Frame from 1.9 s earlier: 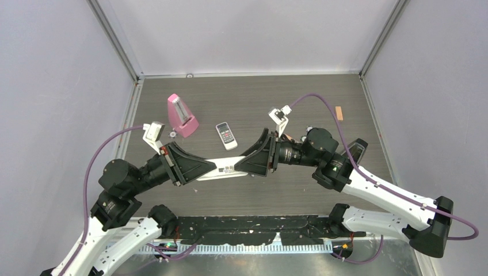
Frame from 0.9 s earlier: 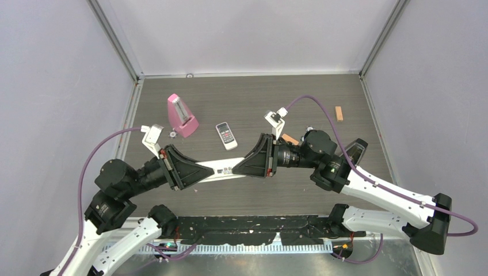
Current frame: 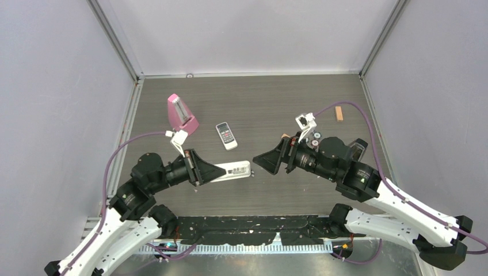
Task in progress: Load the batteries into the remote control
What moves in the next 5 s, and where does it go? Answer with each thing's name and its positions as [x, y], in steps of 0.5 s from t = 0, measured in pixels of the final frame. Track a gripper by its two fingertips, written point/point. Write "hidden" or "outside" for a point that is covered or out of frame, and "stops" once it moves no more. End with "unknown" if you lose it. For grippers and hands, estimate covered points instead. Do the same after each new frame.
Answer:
white remote control with battery compartment: [228, 172] [234, 190] [235, 194] [235, 192] [235, 191] [234, 191] [234, 190] [233, 189] [232, 190] [231, 189] [227, 188]
white battery cover: [242, 169] [245, 191] [245, 194] [246, 193] [245, 192] [244, 191] [244, 190] [242, 188] [243, 188] [251, 183] [261, 185]
robot's left gripper: [223, 170]/[225, 170] [231, 188]/[234, 188] [232, 190]/[235, 189] [231, 190]/[234, 189] [231, 190]/[234, 189] [230, 190]/[233, 188] [230, 189]/[232, 187] [228, 187]/[231, 185] [228, 188]/[231, 186] [227, 187]/[230, 185] [224, 184]/[228, 184]
robot's right gripper: [253, 158]/[267, 152] [256, 175]/[266, 174] [243, 186]/[254, 186] [242, 190]/[252, 191] [241, 189]/[250, 190] [240, 189]/[249, 189] [239, 188]/[247, 189] [239, 186]/[246, 188] [242, 186]/[248, 187] [245, 169]/[254, 169] [249, 176]/[262, 174]

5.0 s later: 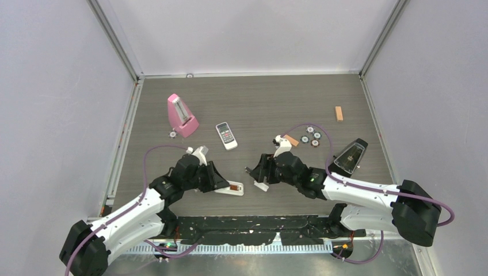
white remote control with battery compartment: [227, 188] [232, 191] [236, 194] [237, 188] [236, 173] [232, 170] [220, 174] [211, 177] stops
robot's left gripper: [224, 184]/[228, 183] [231, 184]/[233, 186] [233, 187]/[234, 190] [234, 181]/[236, 190] [236, 164]/[239, 166] [236, 157]/[236, 158] [231, 157]/[232, 157] [210, 165]/[214, 164] stops
robot's right gripper: [251, 174]/[263, 173] [243, 195]/[251, 182] [240, 202]/[241, 193] [238, 197]/[238, 193] [237, 181]/[238, 179] [233, 176]/[233, 174] [234, 175]/[234, 171] [246, 162]/[252, 160] [252, 174]/[257, 171] [250, 177]/[256, 174] [249, 171]/[252, 169]

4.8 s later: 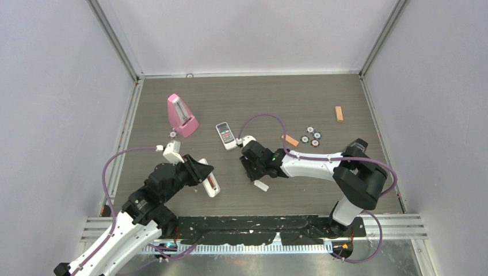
robot's right gripper: [249, 175]/[254, 172] [248, 167]/[251, 165] [247, 169]/[251, 167] [247, 167]/[250, 165] [251, 166]/[257, 163] [256, 164]/[260, 163] [254, 167]/[268, 165] [257, 169]/[263, 167] [272, 173]/[273, 173] [278, 169]/[278, 170] [274, 154]/[287, 167]

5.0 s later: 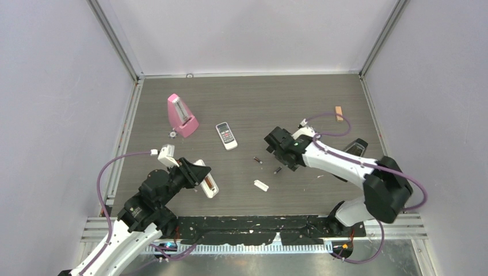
small black battery: [278, 170] [278, 170] hidden hidden hidden hidden hidden hidden hidden [219, 184] [219, 184]
robot's left gripper: [205, 168]/[209, 167] [208, 170]/[212, 170] [213, 172]/[217, 174] [213, 171]/[216, 173] [213, 171]/[216, 173] [214, 169]/[217, 170] [215, 165]/[218, 165] stops
robot's right gripper: [274, 150]/[290, 162] [275, 161]/[288, 149] [282, 175]/[287, 159] [275, 173]/[277, 162] [276, 167]/[277, 164] [266, 152]/[267, 151] [231, 164]/[232, 163] [217, 175]/[219, 174] [216, 175]/[217, 173] [217, 177]/[219, 176] [217, 180]/[219, 179]

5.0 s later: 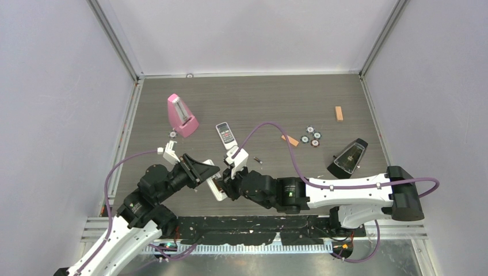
robot's right gripper: [217, 181]/[219, 179] [216, 182]/[218, 181] [217, 183]/[219, 181] [218, 183]/[220, 181] [218, 181]/[219, 180] [217, 179]/[219, 177] [218, 184]/[225, 179] [222, 186]/[239, 172] [222, 180]/[236, 174] [219, 179]/[229, 176] [219, 180]/[223, 179]

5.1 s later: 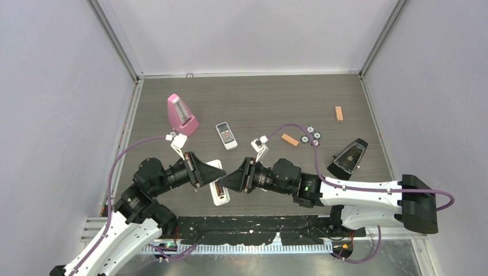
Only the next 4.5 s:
robot's right gripper: [218, 182]/[222, 181] [217, 184]/[220, 183] [221, 185]/[228, 180] [216, 184]/[223, 179] [217, 183]/[222, 179] [215, 190]/[223, 181] [213, 199]/[217, 189] [214, 194]/[215, 191] [220, 197]/[220, 194] [228, 192]/[233, 182]

